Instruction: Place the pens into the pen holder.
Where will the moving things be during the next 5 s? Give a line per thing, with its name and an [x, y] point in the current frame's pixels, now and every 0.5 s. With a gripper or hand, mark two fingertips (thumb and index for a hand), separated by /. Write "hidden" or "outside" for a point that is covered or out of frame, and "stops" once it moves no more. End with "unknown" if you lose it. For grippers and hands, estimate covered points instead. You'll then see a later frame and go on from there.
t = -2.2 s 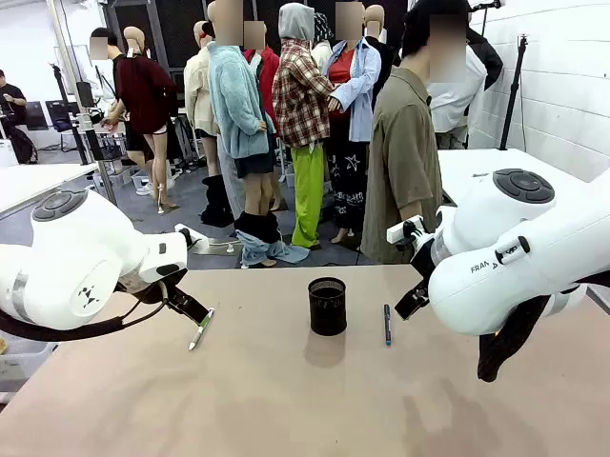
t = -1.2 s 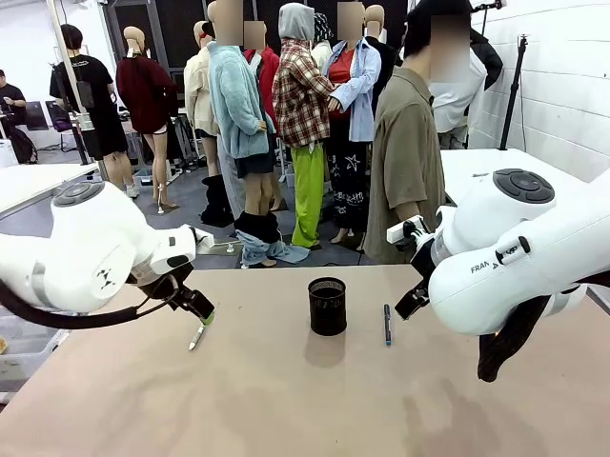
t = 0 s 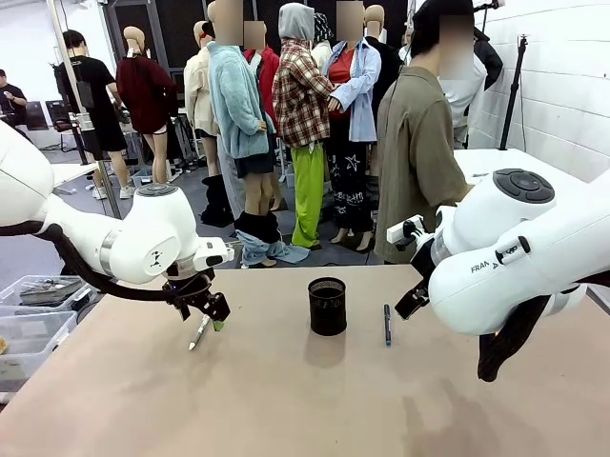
white and silver pen: [201, 329] [201, 330] [202, 330] [200, 330] [196, 330] [196, 334] [198, 337] [202, 336] [217, 311] [256, 266] [292, 249]
black and red pen: hidden hidden hidden [485, 125] [473, 137] [461, 136] [459, 134] [462, 135] [463, 139] stops
hand on the left: [479, 189]/[486, 194] [481, 165]/[487, 170] [482, 142]/[487, 146] [482, 127]/[487, 129] [472, 137]/[478, 140] [478, 157]/[484, 162] [489, 172]/[496, 177] [495, 173]/[502, 177] [487, 154]/[493, 158] [465, 142]/[471, 144] [461, 149]/[466, 151]
hand on the right: outside outside outside outside [457, 151]/[461, 155] [460, 134]/[465, 138] [459, 133]/[465, 137] [459, 135]/[464, 140] stops
robot's left gripper: [220, 332]/[190, 321] [219, 337]/[189, 327] [215, 335]/[194, 329] [210, 338]/[203, 336] [203, 342]/[203, 342] [205, 341]/[196, 338] [203, 344]/[193, 338] [203, 345]/[200, 344] [213, 323]/[210, 321] [268, 263]/[266, 261] [293, 260]/[292, 257]

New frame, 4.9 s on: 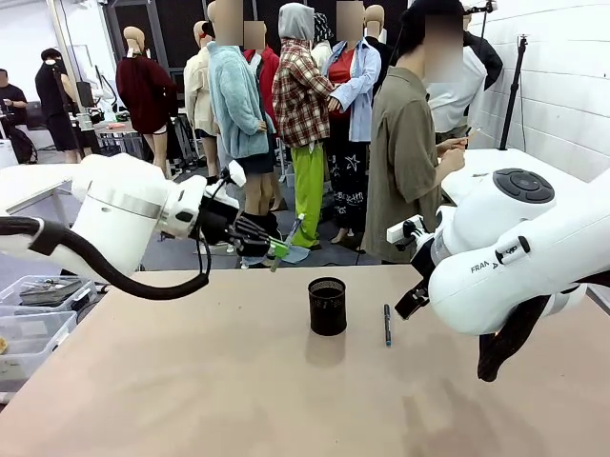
white and silver pen: [287, 243] [306, 256] [322, 245] [332, 248] [337, 262] [335, 280] [331, 296] stops
yellow pencil: [465, 141] hidden hidden hidden [459, 138] hidden hidden hidden hidden hidden [343, 183]
black and red pen: [461, 141] hidden hidden hidden [456, 140] hidden hidden hidden hidden hidden [340, 182]
hand on the left: [460, 149]/[465, 150] [472, 147]/[477, 151] [482, 158]/[488, 163] [479, 158]/[485, 162] [468, 144]/[475, 147] [459, 143]/[465, 146] [452, 146]/[456, 149] [450, 153]/[454, 156] [437, 158]/[442, 164] [400, 166]/[404, 172] [358, 174]/[361, 182]
hand on the right: [462, 139]/[468, 140] outside outside outside [456, 137]/[461, 140] [453, 139]/[458, 142] [449, 144]/[455, 145] [445, 151]/[450, 153] [433, 155]/[438, 160] [401, 161]/[403, 169] [364, 173]/[365, 182]
robot's left gripper: [288, 253]/[288, 251] [315, 263]/[315, 260] [321, 257]/[321, 254] [341, 252]/[341, 249] [343, 269]/[343, 266] [337, 273]/[337, 268] [321, 265]/[320, 254] [244, 249]/[234, 239] [184, 279]/[169, 272] [168, 298]/[152, 292] [168, 293]/[152, 287]

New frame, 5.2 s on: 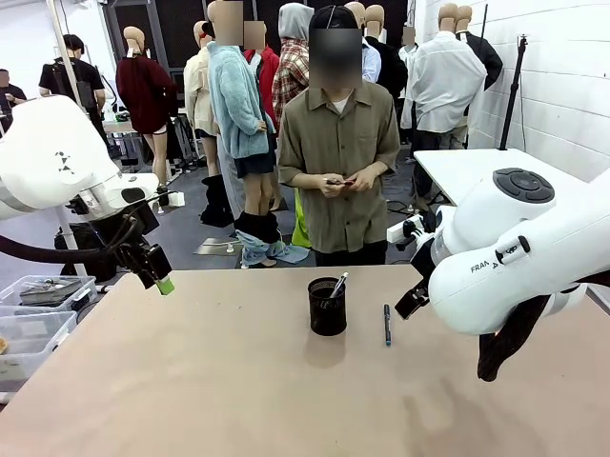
yellow pencil with eraser: hidden [489, 325] [489, 325] [489, 325] [489, 325] [489, 325] [487, 324] [474, 313] [447, 287] [402, 275] [404, 277]
yellow pencil: [343, 183] [341, 197] [342, 211] [334, 222] [319, 227] [319, 224] [321, 227] [328, 225] [345, 220] [351, 222] [336, 220]
black and red pen: [340, 182] [337, 195] [336, 207] [326, 217] [310, 222] [307, 218] [310, 221] [317, 219] [335, 213] [341, 215] [326, 205]
grey pen with white end: [339, 182] [336, 194] [335, 206] [324, 215] [308, 220] [306, 216] [308, 219] [315, 218] [334, 212] [339, 214] [324, 205]
hand on the left: [341, 178]/[344, 186] [340, 191]/[343, 199] [339, 202]/[343, 211] [328, 211]/[331, 221] [312, 215]/[315, 225] [310, 211]/[314, 221] [314, 215]/[317, 224] [321, 213]/[325, 223] [339, 208]/[343, 218] [344, 209]/[348, 219] [332, 200]/[332, 213]
hand on the right: [349, 178]/[350, 188] [346, 193]/[345, 202] [352, 213]/[349, 222] [358, 238]/[356, 248] [368, 266]/[373, 276] [388, 279]/[393, 291] [387, 280]/[392, 292] [396, 278]/[401, 289] [409, 274]/[414, 286] [417, 273]/[421, 285] [417, 273]/[421, 285]
robot's right gripper: [433, 292]/[403, 313] [499, 282]/[464, 301] [514, 300]/[476, 315] [515, 312]/[477, 322] [509, 319]/[472, 327] [504, 323]/[474, 330] [492, 325]/[481, 328] [487, 326]/[484, 327] [451, 291]/[449, 292] [409, 282]/[409, 284] [408, 289]/[409, 291]

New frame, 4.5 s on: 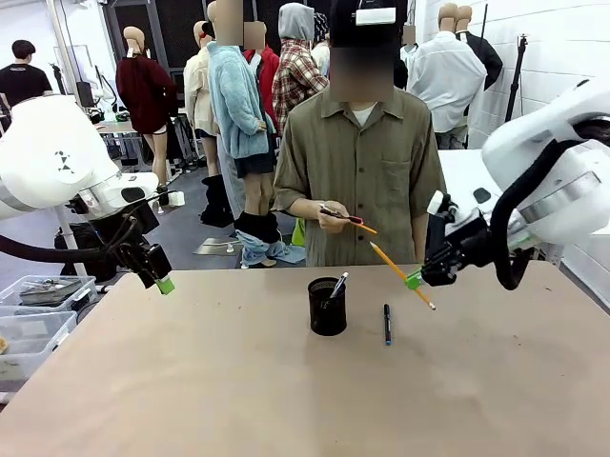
yellow pencil with eraser: [402, 275] [404, 277] [416, 274] [502, 257] [491, 243] [450, 217] [412, 207] [381, 217] [350, 220] [332, 232] [321, 244]
yellow pencil: [351, 222] [336, 220] [325, 236] [325, 276] [326, 286] [329, 293] [337, 294] stops
black and red pen: [341, 215] [326, 205] [320, 209] [327, 260] [329, 284] [331, 298] stops
grey pen with white end: [339, 214] [324, 205] [318, 210] [326, 261] [323, 283] [321, 296] stops
hand on the left: [344, 209]/[348, 219] [332, 200]/[332, 213] [328, 205]/[325, 222] [335, 260]/[330, 276] [325, 239]/[320, 250] [325, 241]/[320, 251] [292, 280]/[287, 291] [277, 288]/[272, 299] [277, 286]/[272, 297] [295, 284]/[290, 296] [311, 280]/[306, 291]
hand on the right: [417, 273]/[421, 285] [417, 273]/[421, 285] [415, 273]/[419, 285] [413, 273]/[417, 285] [412, 273]/[417, 285] [410, 274]/[415, 285] [400, 276]/[405, 287] [392, 278]/[396, 289] [393, 277]/[398, 289] [403, 276]/[408, 287] [413, 273]/[417, 284]
robot's right gripper: [409, 282]/[409, 284] [408, 289]/[409, 291] [419, 282]/[420, 284] [508, 266]/[509, 268] [521, 269]/[522, 272] [451, 229]/[451, 231] [405, 221]/[404, 223] [389, 229]/[389, 232] [350, 228]/[350, 230] [331, 242]/[332, 244] [323, 251]/[324, 253]

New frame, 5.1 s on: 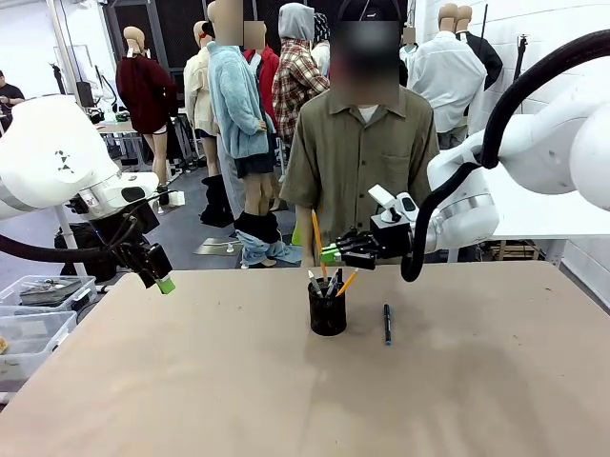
yellow pencil with eraser: [319, 247] [319, 268] [319, 289] [318, 298] stops
robot's right gripper: [322, 254]/[323, 256] [321, 259]/[323, 262] [332, 242]/[339, 256] [377, 217]/[382, 235] [405, 204]/[400, 213] [424, 223]/[407, 224] [429, 258]/[406, 254] [427, 292]/[400, 291] [416, 310]/[389, 310] [412, 312]/[386, 312] [406, 313]/[381, 315]

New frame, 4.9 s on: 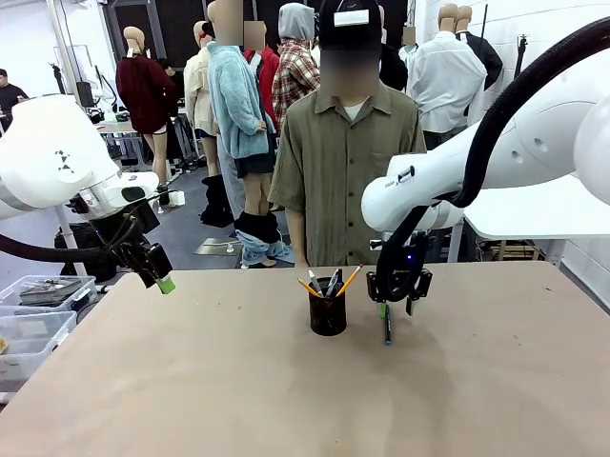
black pen with blue end: [387, 325] [387, 325] [387, 325] [394, 325] [400, 312] [407, 274] [388, 258] [362, 248] [337, 241] [325, 247] [320, 255]
robot's right gripper: [408, 313]/[383, 314] [404, 316]/[379, 318] [403, 316]/[381, 318] [393, 317]/[389, 318] [396, 310]/[392, 311] [405, 263]/[400, 264] [377, 220]/[374, 221] [354, 212]/[353, 214] [335, 234]/[335, 237] [321, 238]/[322, 241] [317, 249]/[318, 251]

